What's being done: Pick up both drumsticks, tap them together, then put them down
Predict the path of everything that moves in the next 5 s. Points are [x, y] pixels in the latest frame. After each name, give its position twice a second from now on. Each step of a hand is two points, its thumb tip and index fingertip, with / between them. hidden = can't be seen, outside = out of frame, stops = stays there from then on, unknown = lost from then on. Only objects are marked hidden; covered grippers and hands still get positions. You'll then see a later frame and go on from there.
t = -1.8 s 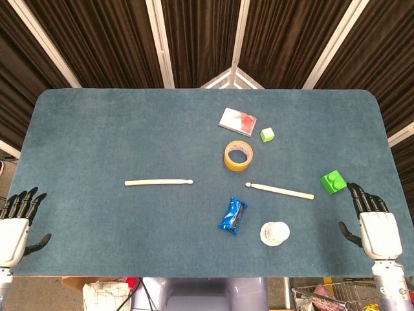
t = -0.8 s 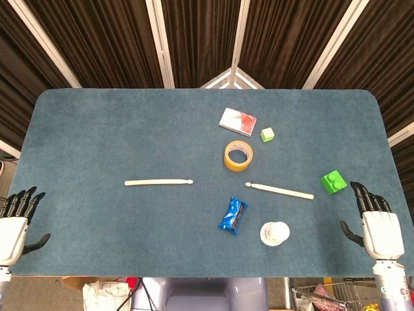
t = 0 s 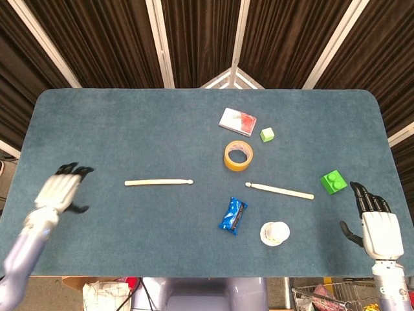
wooden drumstick: [159, 182] [159, 182] [159, 182] [159, 182] [159, 184] [160, 188] [160, 188] [158, 185] [153, 180] [142, 170] [127, 161]
left robot hand: [89, 207]/[94, 170] [127, 194]/[129, 169] [138, 188]/[138, 173] [143, 190]/[144, 176] [146, 191]/[147, 180] [147, 193]/[149, 184] [148, 193]/[149, 186] [146, 191]/[147, 184] [141, 187]/[142, 181] [129, 179]/[131, 172] [113, 170]/[110, 164]
right robot hand: [341, 221]/[351, 182] [342, 220]/[353, 181] [343, 220]/[354, 181] [342, 220]/[353, 181] [342, 220]/[352, 181] [341, 220]/[352, 181] [341, 220]/[352, 182] [341, 220]/[352, 181] [340, 219]/[351, 180] [338, 220]/[349, 181] [326, 223]/[335, 184]

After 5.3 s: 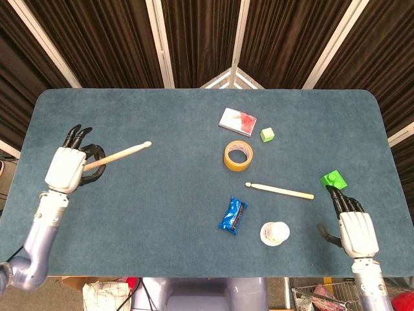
wooden drumstick: [117, 156] [121, 148] [141, 149] [130, 145] [115, 144] [115, 146] [114, 146] [112, 145] stops
left robot hand: [104, 165]/[98, 159] [109, 159]/[103, 152] [127, 158]/[122, 151] [117, 155]/[111, 147] [103, 154]/[96, 146] [103, 156]/[96, 148] [102, 156]/[95, 148] [100, 155]/[93, 147] stops
right robot hand: [319, 225]/[327, 186] [297, 210]/[300, 177] [271, 201]/[273, 174] [273, 197]/[276, 178] [290, 200]/[291, 183] [290, 199]/[292, 185] [292, 198]/[293, 188] [292, 197]/[293, 189] [291, 197]/[291, 190] stops

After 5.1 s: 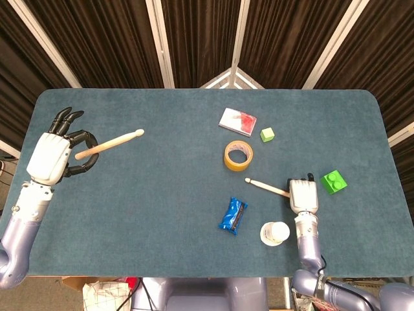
wooden drumstick: [109, 144] [109, 144] [106, 144] [117, 146] [145, 149] [160, 151] [170, 158] [185, 167] [190, 165] [192, 164] [191, 162]
wooden drumstick: [278, 191] [276, 187] [277, 178] [283, 158] [273, 138] [244, 137] [219, 144] [206, 147] [202, 150] [207, 153] [208, 154]
left robot hand: [98, 154]/[91, 146] [97, 154]/[90, 146] [95, 155]/[89, 148] [107, 158]/[101, 151] [134, 161]/[129, 154] [148, 163]/[143, 156] [158, 169]/[153, 162] [172, 176]/[167, 170] [177, 175]/[172, 168] [178, 174]/[173, 167] [178, 172]/[173, 165]
right robot hand: [289, 198]/[289, 191] [288, 197]/[287, 190] [287, 189]/[289, 182] [289, 171]/[297, 166] [279, 152]/[288, 147] [253, 150]/[261, 145] [231, 158]/[239, 152] [220, 160]/[229, 153] [217, 163]/[226, 157] [221, 165]/[231, 159] [221, 167]/[232, 160]

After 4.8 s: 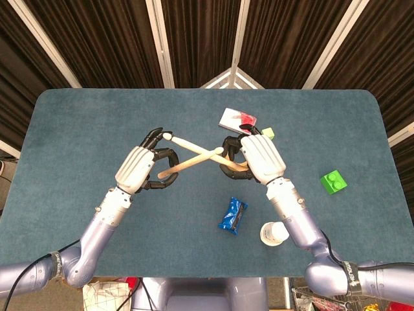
wooden drumstick: [191, 163] [192, 161] [192, 162] [188, 164] [166, 170] [129, 176] [114, 182] [127, 183] [136, 179] [137, 181] [135, 183]
wooden drumstick: [207, 154] [209, 155] [207, 157] [212, 156] [228, 155] [245, 160] [257, 165] [263, 163] [269, 161] stops
left robot hand: [177, 173]/[173, 166] [179, 171]/[174, 165] [179, 172]/[174, 165] [174, 174]/[170, 167] [151, 177]/[148, 170] [114, 182]/[112, 175] [100, 186]/[100, 179] [113, 187]/[115, 179] [123, 183]/[125, 176] stops
right robot hand: [221, 166]/[231, 159] [223, 168]/[233, 161] [221, 169]/[231, 162] [226, 168]/[235, 161] [240, 167]/[249, 160] [256, 171]/[264, 165] [266, 174]/[274, 168] [272, 173]/[280, 168] [278, 172]/[287, 167] stops

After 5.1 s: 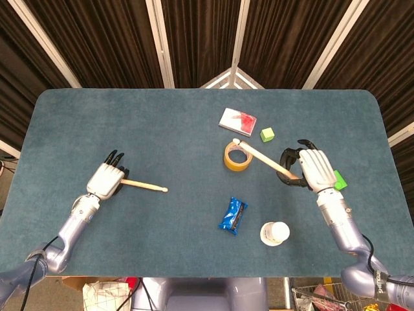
wooden drumstick: [135, 183] [132, 178] stops
wooden drumstick: [270, 162] [271, 163] [270, 164] [272, 168] [272, 179] [279, 184] [283, 185] [286, 186] stops
left robot hand: [123, 185]/[125, 178] [120, 183]/[123, 176] [116, 180]/[122, 167] [100, 165]/[108, 140] [67, 156]/[72, 125] [58, 156]/[62, 126] [57, 159]/[61, 128] [57, 161]/[61, 130] [54, 162]/[58, 131] [53, 168]/[55, 135] [40, 216]/[43, 181]
right robot hand: [278, 173]/[287, 168] [279, 173]/[288, 168] [279, 174]/[287, 169] [281, 177]/[288, 172] [281, 187]/[285, 181] [289, 192]/[292, 185] [294, 193]/[296, 186] [296, 195]/[297, 185] [299, 196]/[298, 177] [303, 192]/[305, 158] [329, 209]/[338, 170]

